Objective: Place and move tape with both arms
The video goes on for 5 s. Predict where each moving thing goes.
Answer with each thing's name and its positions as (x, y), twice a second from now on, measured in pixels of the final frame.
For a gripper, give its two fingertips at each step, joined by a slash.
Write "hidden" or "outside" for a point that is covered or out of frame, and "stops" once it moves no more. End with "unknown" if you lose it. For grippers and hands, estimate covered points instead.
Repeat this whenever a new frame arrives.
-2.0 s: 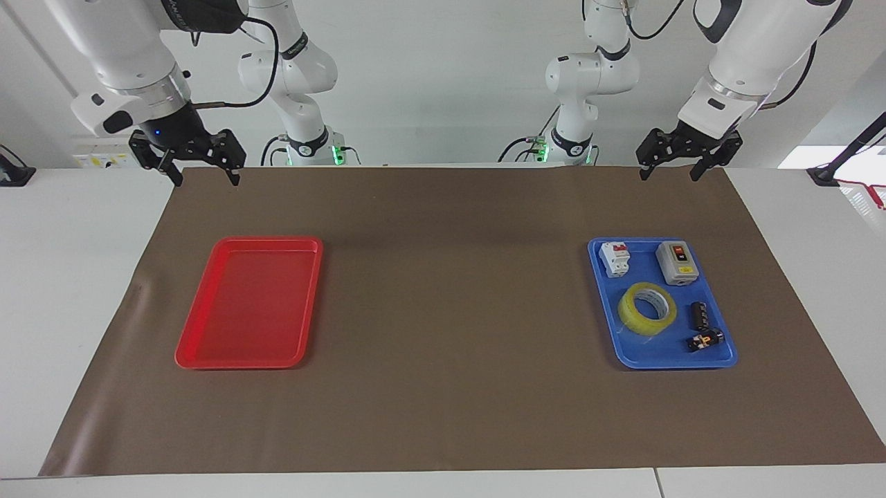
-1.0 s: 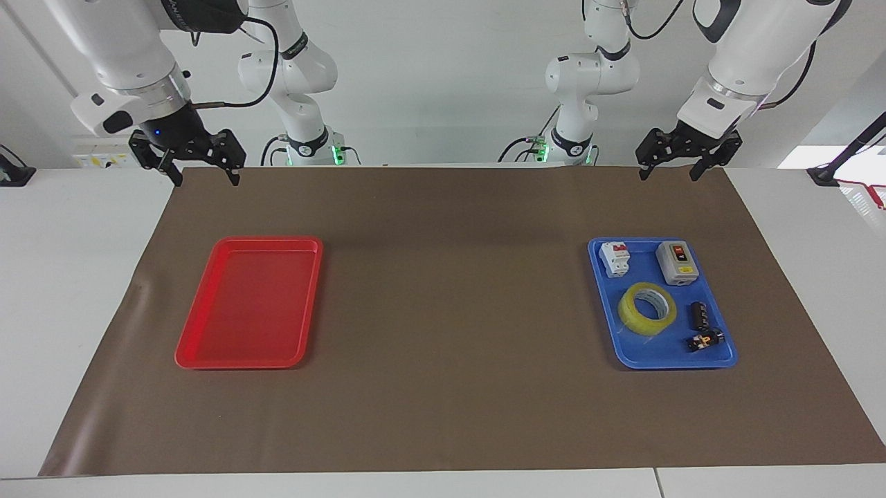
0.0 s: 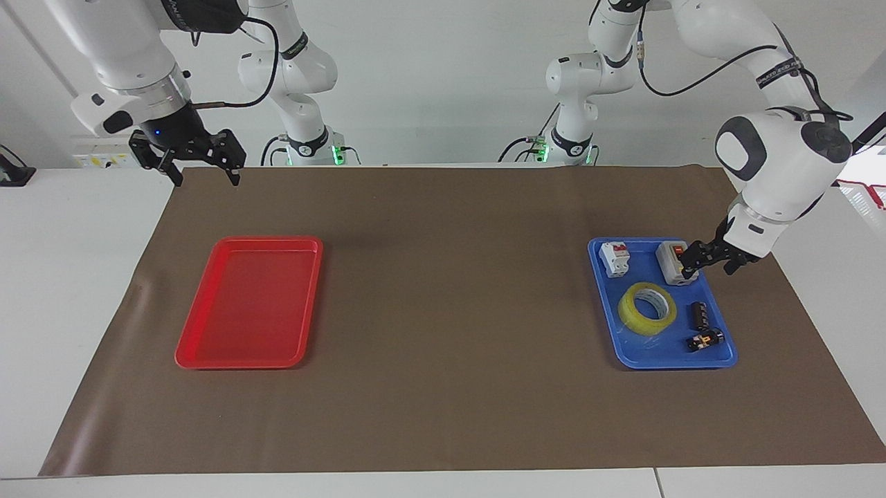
yellow tape roll: (647, 308) (647, 308) (646, 308) (644, 308) (622, 301) (510, 301) (460, 304) (466, 303) stops
robot's left gripper: (691, 275)/(730, 270) (675, 303)/(710, 297) (659, 308)/(688, 302) (661, 307)/(669, 305) (650, 296)/(658, 293) (505, 291)/(513, 287) (475, 299)/(482, 296) (505, 302)/(528, 287) (650, 226)/(688, 214) (653, 186)/(697, 183) (648, 184)/(692, 183)
robot's right gripper: (180, 181)/(234, 181) (180, 181)/(234, 181) (180, 181)/(234, 181) (180, 181)/(234, 181) (180, 181)/(234, 181) (180, 181)/(234, 181) (180, 181)/(234, 181) (196, 189)/(249, 187) (321, 246)/(370, 242) (419, 294)/(460, 293) (423, 314)/(461, 309)

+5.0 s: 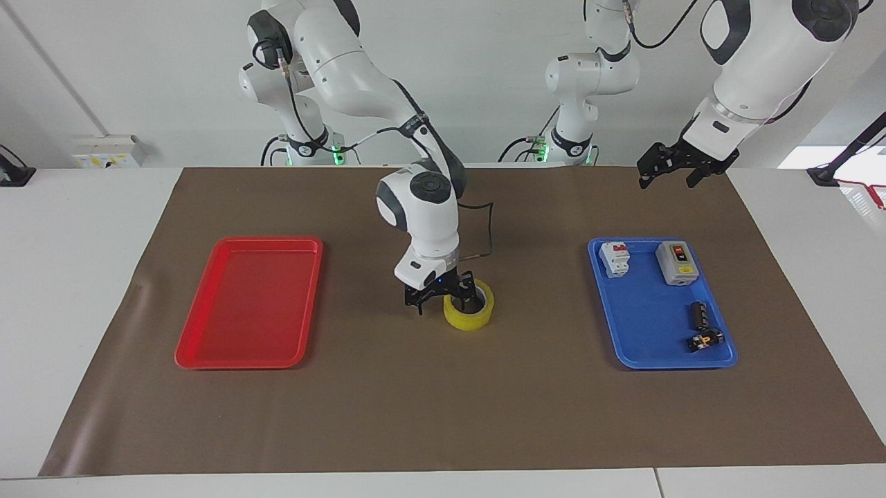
yellow tape roll: (468, 303) (466, 303) (423, 302) (326, 290) (262, 285) (253, 290) stops
robot's right gripper: (423, 314)/(461, 309) (437, 318)/(453, 314) (411, 320)/(421, 319) (282, 294)/(292, 293) (231, 301)/(240, 299) (229, 301)/(238, 299) (230, 307)/(239, 305) (209, 294)/(249, 291) (175, 214)/(227, 216) (163, 171)/(217, 175) (170, 169)/(223, 172)

